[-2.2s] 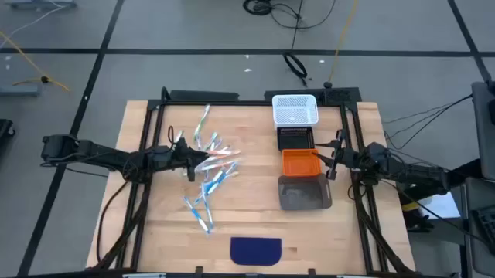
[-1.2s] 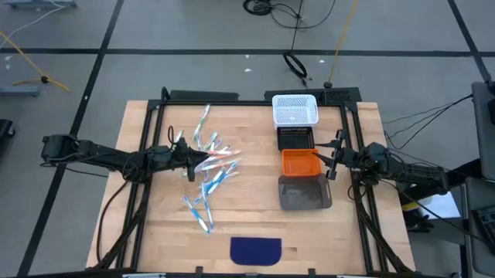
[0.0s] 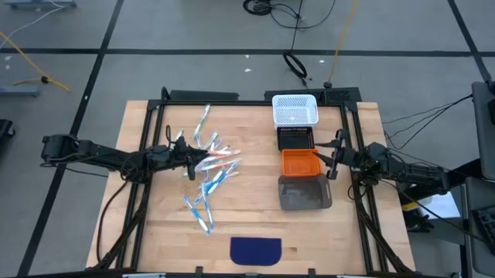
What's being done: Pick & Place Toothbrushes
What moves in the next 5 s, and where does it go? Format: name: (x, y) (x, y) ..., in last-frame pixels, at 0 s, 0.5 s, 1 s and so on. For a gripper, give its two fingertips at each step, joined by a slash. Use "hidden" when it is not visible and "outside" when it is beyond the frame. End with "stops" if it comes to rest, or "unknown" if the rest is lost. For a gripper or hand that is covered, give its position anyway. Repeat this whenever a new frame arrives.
pink wrapped toothbrush: (213, 153) (213, 153) (213, 153) (213, 153) (213, 153) (215, 151) (219, 145) (235, 138) (261, 132) (287, 127) (295, 123)
robot's left gripper: (209, 153)/(210, 155) (211, 155)/(212, 157) (208, 145)/(210, 149) (208, 146)/(210, 154) (207, 150)/(209, 156) (208, 153)/(208, 153) (211, 147)/(211, 147) (233, 138)/(233, 138) (258, 134)/(258, 134) (285, 131)/(285, 131) (289, 127)/(289, 127)

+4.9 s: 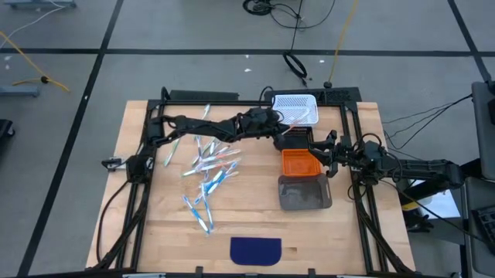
pink wrapped toothbrush: (295, 124) (298, 122) (297, 127) (297, 133) (299, 137) stops
robot's left gripper: (289, 127)/(289, 127) (291, 127)/(291, 127) (292, 128)/(292, 128) (291, 127)/(293, 129) (282, 145)/(284, 148) (235, 156)/(236, 160) (218, 156)/(219, 159) (215, 158)/(216, 163) (214, 154)/(216, 162) (212, 157)/(213, 163) (212, 159)/(212, 160)

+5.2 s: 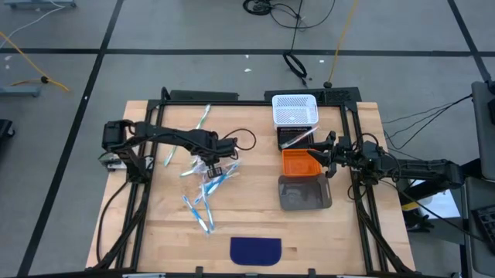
pink wrapped toothbrush: (221, 158) (242, 149) (262, 141) (282, 134) (295, 129) (299, 127) (300, 126) (301, 128) (302, 135) stops
robot's left gripper: (213, 158)/(213, 158) (232, 151)/(232, 151) (256, 146)/(256, 146) (275, 141)/(275, 141) (291, 137)/(292, 138) (293, 131)/(293, 131) (294, 131)/(294, 132) (294, 131)/(295, 133) (293, 129)/(296, 133) (289, 131)/(292, 137) (262, 144)/(264, 150)

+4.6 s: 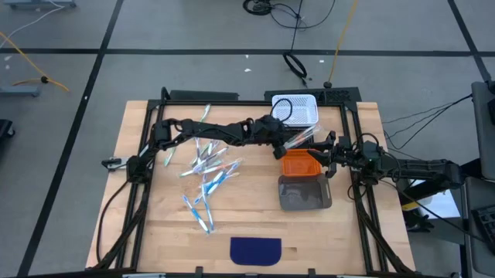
pink wrapped toothbrush: (223, 166) (223, 166) (223, 166) (223, 166) (223, 166) (222, 165) (220, 162) (232, 155) (254, 145) (266, 138) (271, 137)
robot's left gripper: (285, 134)/(288, 140) (255, 147)/(256, 153) (228, 158)/(230, 164) (209, 165)/(212, 171) (212, 165)/(214, 171) (212, 167)/(214, 173) (214, 170)/(214, 170) (217, 161)/(217, 161) (242, 148)/(242, 148) (254, 143)/(254, 143) (260, 143)/(260, 143)
robot's right gripper: (306, 154)/(307, 149) (306, 155)/(306, 150) (306, 155)/(306, 150) (306, 155)/(306, 150) (306, 155)/(306, 150) (306, 155)/(306, 150) (306, 155)/(306, 150) (306, 155)/(306, 150) (301, 154)/(301, 149) (290, 150)/(290, 144) (277, 143)/(277, 138)

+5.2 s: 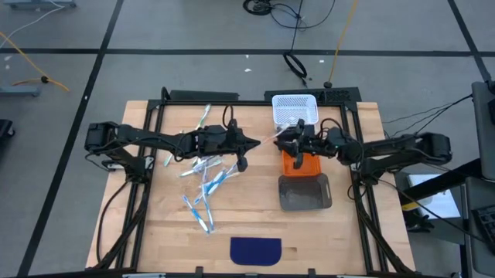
pink wrapped toothbrush: (272, 137) (268, 135) (271, 134) (284, 130) (292, 131) (294, 134) (295, 134) (299, 132) stops
robot's left gripper: (260, 143)/(260, 143) (260, 142)/(260, 142) (259, 139)/(259, 140) (250, 134)/(251, 137) (249, 135)/(251, 138) (249, 135)/(251, 138) (249, 135)/(251, 138) (249, 135)/(250, 138) (244, 140)/(245, 143) (224, 145)/(225, 148) (218, 154)/(219, 156)
robot's right gripper: (274, 141)/(275, 136) (273, 134)/(273, 132) (273, 133)/(273, 133) (287, 131)/(287, 131) (299, 131)/(299, 131) (296, 133)/(296, 133) (294, 137)/(297, 134) (295, 135)/(301, 128) (293, 144)/(296, 137) (287, 157)/(288, 148) (281, 160)/(282, 151)

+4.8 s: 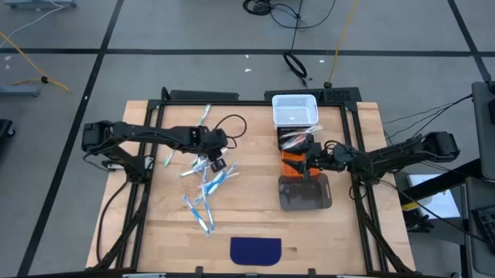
purple wrapped toothbrush: (212, 158) (212, 158) (211, 158) (224, 152) (248, 146) (267, 149) (275, 154) (277, 153) (284, 151) (296, 154) (302, 157)
robot's left gripper: (219, 150)/(221, 153) (215, 154)/(218, 159) (213, 155)/(214, 157) (222, 151)/(222, 151) (253, 144)/(253, 144) (268, 150)/(268, 150) (276, 153)/(276, 153) (276, 152)/(276, 153) (266, 145)/(267, 150) (260, 147)/(261, 152) (260, 147)/(261, 153)
robot's right gripper: (282, 159)/(283, 151) (281, 160)/(282, 152) (281, 160)/(282, 152) (281, 160)/(282, 152) (282, 159)/(283, 151) (283, 153)/(284, 145) (284, 151)/(285, 143) (284, 147)/(284, 146) (288, 146)/(288, 145) (303, 148)/(303, 147) (309, 150)/(309, 149)

